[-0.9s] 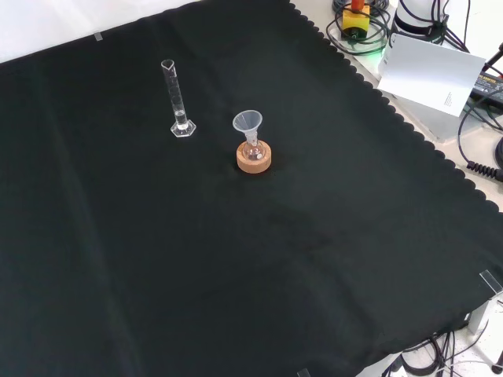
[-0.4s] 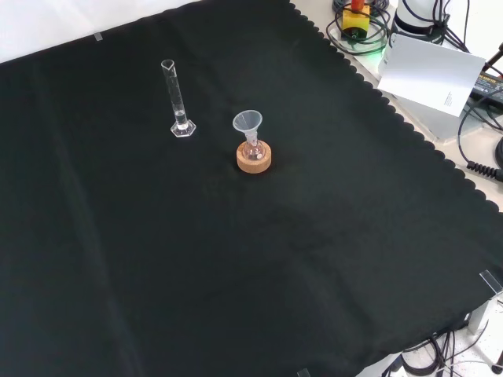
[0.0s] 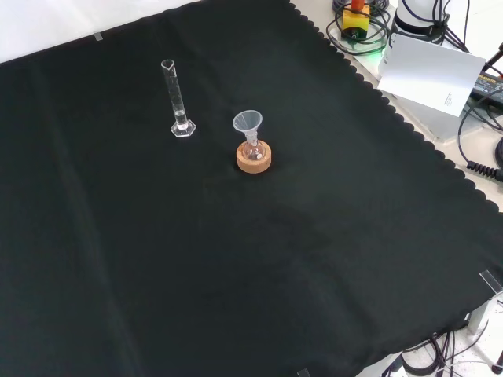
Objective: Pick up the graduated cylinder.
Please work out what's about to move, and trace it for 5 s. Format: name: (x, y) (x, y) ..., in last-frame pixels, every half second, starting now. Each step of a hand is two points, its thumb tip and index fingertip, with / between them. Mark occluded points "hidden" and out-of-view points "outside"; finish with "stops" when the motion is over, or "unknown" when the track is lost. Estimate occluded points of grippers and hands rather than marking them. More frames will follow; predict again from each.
five-fingered robot hand: outside outside outside (202, 20)/(155, 7) (193, 36)/(144, 24) outside outside (183, 38)/(135, 23) (189, 56)/(143, 44) (192, 71)/(148, 62) (192, 84)/(150, 77)

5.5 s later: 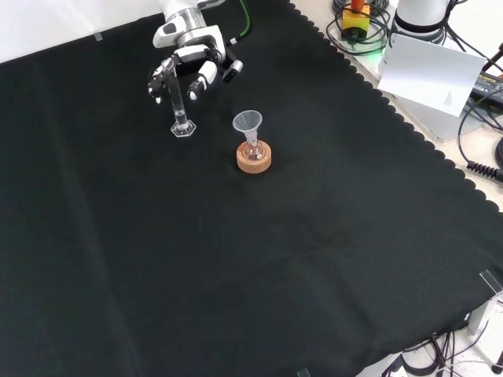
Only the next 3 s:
glass graduated cylinder: (176, 101) (176, 101) (176, 101) (178, 100) (182, 98) (189, 87) (196, 76)
five-fingered robot hand: (193, 97)/(152, 93) (190, 100)/(154, 97) (188, 102)/(156, 101) (187, 102)/(163, 104) (188, 101)/(171, 103) (196, 92)/(178, 93) (204, 84)/(186, 83)

